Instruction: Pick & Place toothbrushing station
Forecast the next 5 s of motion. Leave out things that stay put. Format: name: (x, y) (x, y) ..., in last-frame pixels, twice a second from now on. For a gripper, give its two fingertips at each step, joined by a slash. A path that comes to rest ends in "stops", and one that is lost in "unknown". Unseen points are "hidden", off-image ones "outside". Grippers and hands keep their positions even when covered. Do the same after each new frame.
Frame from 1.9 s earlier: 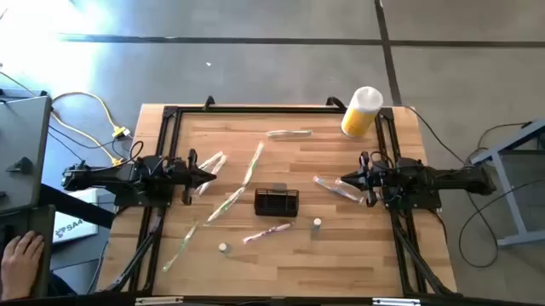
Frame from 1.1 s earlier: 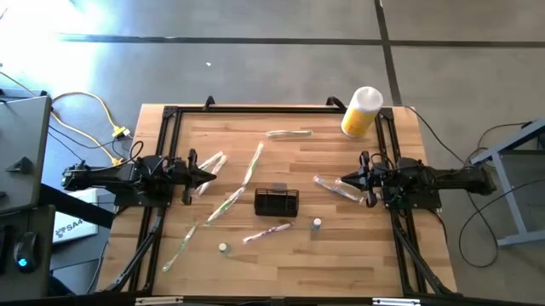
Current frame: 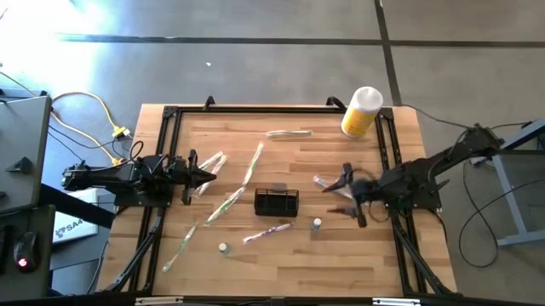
robot's right gripper: (324, 211)/(320, 193) (318, 223)/(320, 207) (311, 219)/(316, 207) (313, 219)/(322, 209) (312, 227)/(321, 218) (313, 224)/(321, 216) (315, 225)/(317, 222) (313, 224)/(315, 220) (293, 205)/(294, 200) (280, 197)/(281, 192) (271, 203)/(272, 199)

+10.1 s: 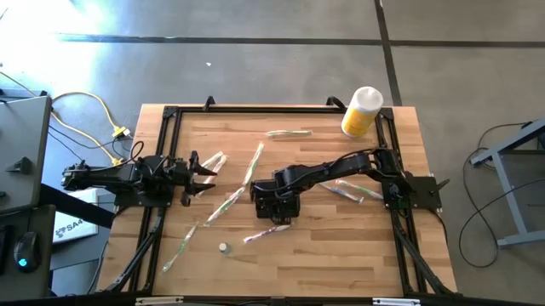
robot's right gripper: (278, 205)/(278, 196) (278, 203)/(278, 195) (276, 207)/(276, 196) (276, 208)/(276, 197) (273, 210)/(273, 200) (274, 206)/(274, 194) (291, 183)/(294, 171) (319, 150)/(326, 141) (332, 170)/(337, 161) (326, 182)/(330, 174) (323, 186)/(327, 178)

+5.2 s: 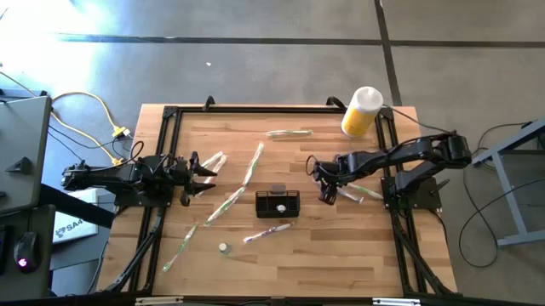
wrapped blue toothbrush: (338, 190) (338, 190) (337, 188) (333, 183) (330, 178) (322, 177) (309, 181) (296, 185) (294, 184) (295, 188) (292, 191)
robot's right gripper: (323, 188)/(327, 179) (325, 191)/(328, 183) (326, 188)/(328, 185) (319, 179)/(319, 179) (317, 169)/(317, 168) (307, 175)/(307, 175) (299, 179)/(299, 179) (294, 182)/(294, 181) (294, 175)/(294, 175) (292, 179)/(292, 179) (286, 184)/(286, 184)

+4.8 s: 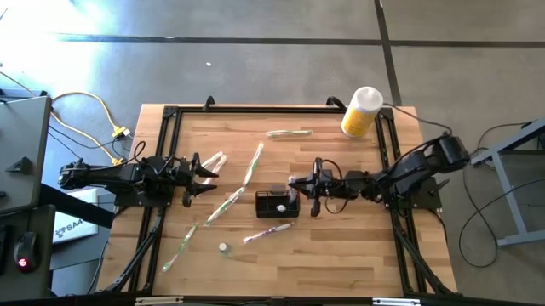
robot's left gripper: (219, 179)/(217, 188) (219, 179)/(217, 188) (219, 179)/(217, 188) (219, 179)/(217, 188) (216, 173)/(214, 184) (211, 157)/(214, 166) (201, 161)/(208, 167) (203, 153)/(209, 159) (206, 157)/(212, 163) (204, 158)/(209, 164) (201, 161)/(201, 161)
robot's right gripper: (289, 183)/(289, 183) (286, 184)/(286, 183) (285, 187)/(286, 184) (285, 190)/(287, 179) (292, 193)/(294, 177) (292, 195)/(293, 179) (292, 196)/(293, 181) (292, 198)/(293, 182) (292, 199)/(293, 183) (292, 200)/(293, 185) (298, 199)/(298, 183)

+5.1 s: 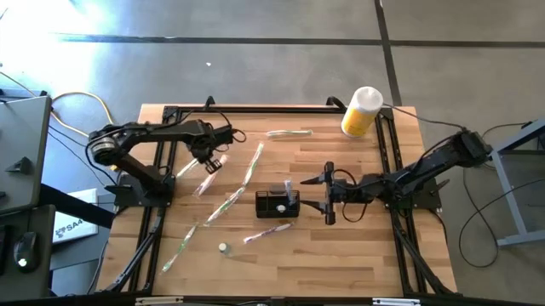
wrapped green toothbrush: (197, 161) (223, 159) (239, 174) (255, 189) (257, 189) (260, 190) stops
robot's left gripper: (201, 155)/(201, 156) (236, 162)/(236, 162) (251, 187)/(251, 187) (254, 182)/(254, 182) (260, 183)/(260, 184) (263, 186)/(263, 186) (265, 189)/(265, 190) (265, 184)/(265, 185) (265, 186)/(266, 188) stops

